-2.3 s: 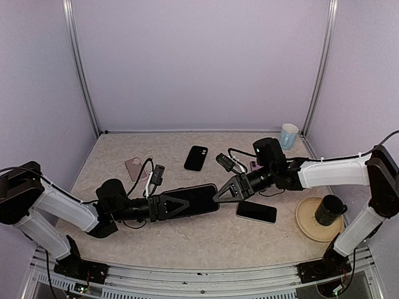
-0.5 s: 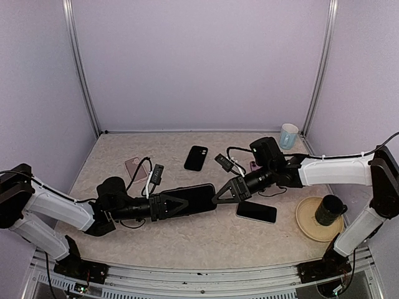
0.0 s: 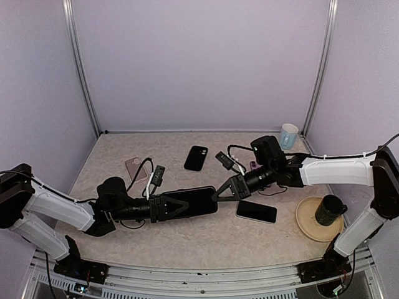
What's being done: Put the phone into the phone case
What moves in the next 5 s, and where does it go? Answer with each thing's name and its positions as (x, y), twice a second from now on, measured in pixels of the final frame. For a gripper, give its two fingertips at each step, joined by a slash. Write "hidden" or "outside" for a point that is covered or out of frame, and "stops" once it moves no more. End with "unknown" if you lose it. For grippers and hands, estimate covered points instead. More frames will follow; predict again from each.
black phone in black case: (189, 203) (191, 205) (192, 205) (192, 206) (192, 209) (193, 210) stops
robot's left gripper: (187, 205)/(188, 205) (188, 207)/(189, 208) (191, 206)/(191, 206) (191, 209)/(192, 209) (191, 211)/(192, 211) (192, 211)/(193, 212) (192, 212)/(192, 212) (195, 213)/(196, 213) stops
robot's right gripper: (213, 199)/(214, 198) (214, 198)/(214, 198) (220, 194)/(219, 195) (219, 188)/(219, 188) (215, 192)/(217, 193) (214, 198)/(214, 198) (215, 199)/(216, 198) (218, 200)/(222, 185) (205, 220)/(209, 193) (197, 223)/(204, 193) (195, 225)/(200, 196)

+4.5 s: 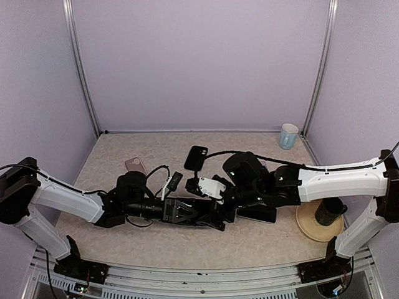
black phone in black case: (195, 212) (195, 211) (196, 211) (196, 211) (196, 211) (195, 211) (196, 217) (196, 230) (197, 242) stops
robot's left gripper: (196, 214)/(197, 214) (197, 213)/(198, 213) (197, 212)/(198, 212) (197, 212)/(198, 212) (197, 213)/(198, 213) (196, 212)/(199, 211) (188, 203)/(193, 202) (175, 205)/(181, 205) (164, 216)/(176, 216) (152, 215)/(164, 213) (143, 215)/(152, 213)
robot's right gripper: (197, 223)/(204, 193) (195, 225)/(200, 196) (193, 227)/(198, 197) (191, 225)/(197, 195) (192, 224)/(196, 199) (192, 223)/(196, 199) (194, 221)/(199, 199) (201, 225)/(205, 204) (212, 242)/(211, 212) (205, 250)/(196, 224) (204, 251)/(194, 229)

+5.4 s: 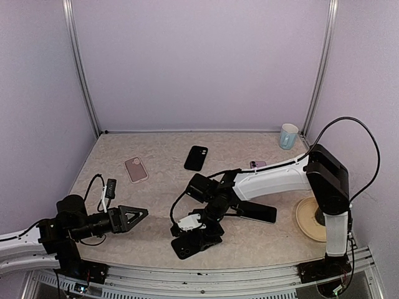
black phone in black case: (196, 241) (198, 236) (202, 227) (203, 227) (204, 227) (204, 228) (204, 229) (205, 232) (200, 235) (194, 226) (191, 228)
robot's left gripper: (139, 213)/(147, 212) (141, 213)/(152, 218) (160, 206)/(173, 236) (179, 204)/(184, 242) (179, 220)/(178, 249) (180, 218)/(179, 239) (186, 221)/(185, 236) (188, 227)/(188, 233) (185, 232)/(184, 237) (176, 224)/(176, 229) (173, 225)/(173, 230)
robot's right gripper: (202, 249)/(193, 230) (203, 243)/(196, 225) (207, 231)/(200, 214) (210, 233)/(203, 217) (211, 232)/(203, 217) (212, 234)/(202, 219) (212, 235)/(201, 220) (213, 238)/(202, 225) (211, 233)/(200, 217) (215, 231)/(208, 210) (202, 223)/(200, 200)

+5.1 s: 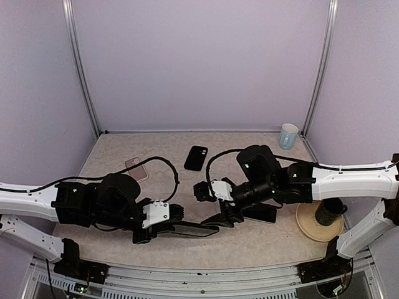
black phone in black case: (190, 229) (188, 226) (188, 225) (190, 225) (181, 221) (163, 214) (151, 206) (149, 204) (150, 205) (152, 207) (154, 209)
robot's left gripper: (173, 226)/(173, 230) (173, 223)/(173, 228) (172, 222)/(173, 226) (170, 206)/(174, 227) (138, 166)/(155, 194) (117, 160)/(141, 173) (100, 160)/(124, 165) (97, 164)/(120, 167) (95, 165)/(117, 168) (97, 167)/(118, 170) (98, 168)/(119, 171)
robot's right gripper: (201, 224)/(199, 201) (198, 232)/(195, 212) (196, 231)/(195, 223) (196, 228)/(196, 225) (187, 224)/(187, 222) (166, 219)/(168, 218) (152, 209)/(154, 209) (149, 206)/(151, 207) (149, 208)/(153, 210) (152, 211)/(159, 214) (166, 210)/(178, 213)

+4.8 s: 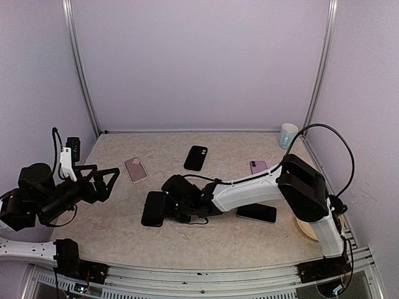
robot's left gripper: (97, 167)/(118, 170) (101, 171)/(123, 173) (118, 176)/(143, 181) (128, 174)/(154, 181) (122, 167)/(147, 165) (118, 169)/(140, 160) (122, 175)/(138, 167) (127, 176)/(140, 169) (127, 176)/(138, 171) (129, 177)/(137, 173) (131, 177)/(134, 176)
robot's right gripper: (160, 211)/(170, 214) (173, 195)/(194, 194) (206, 199)/(229, 181) (228, 198)/(244, 177) (241, 207)/(256, 187) (242, 200)/(259, 180) (242, 197)/(260, 177) (243, 195)/(260, 175) stops

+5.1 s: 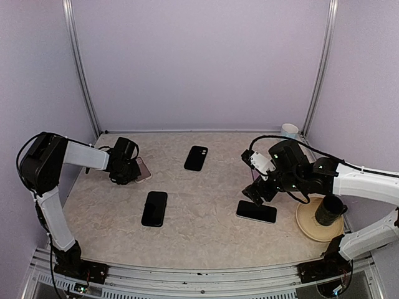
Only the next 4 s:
pink phone case: (140, 170) (140, 169) (156, 160) (187, 179) (196, 196) (199, 203) stops
robot's left gripper: (132, 177)/(134, 176) (133, 177)/(133, 177) (148, 169)/(149, 169) (177, 188)/(177, 188) (187, 205)/(187, 205) (189, 212)/(191, 211) (187, 213)/(194, 210) (192, 208)/(206, 202) (175, 199)/(199, 190)
robot's right gripper: (244, 192)/(262, 172) (244, 191)/(262, 172) (245, 190)/(263, 171) (247, 188)/(266, 169) (247, 187)/(266, 169) (244, 192)/(263, 176) (242, 194)/(262, 178) (247, 209)/(264, 190) (245, 221)/(255, 199)

